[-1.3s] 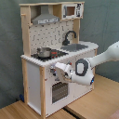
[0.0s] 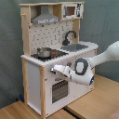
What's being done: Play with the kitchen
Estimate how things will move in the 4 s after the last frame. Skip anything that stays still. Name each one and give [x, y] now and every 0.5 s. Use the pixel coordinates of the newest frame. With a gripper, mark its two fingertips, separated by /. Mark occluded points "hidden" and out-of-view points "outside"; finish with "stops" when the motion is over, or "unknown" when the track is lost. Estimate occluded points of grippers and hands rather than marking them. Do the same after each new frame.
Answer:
gripper: [52, 71]/[52, 71] [52, 71]/[52, 71] [52, 71]/[52, 71] [52, 71]/[52, 71] [52, 71]/[52, 71] [52, 71]/[52, 71] [52, 71]/[52, 71] [52, 71]/[52, 71] [49, 74]/[55, 68]

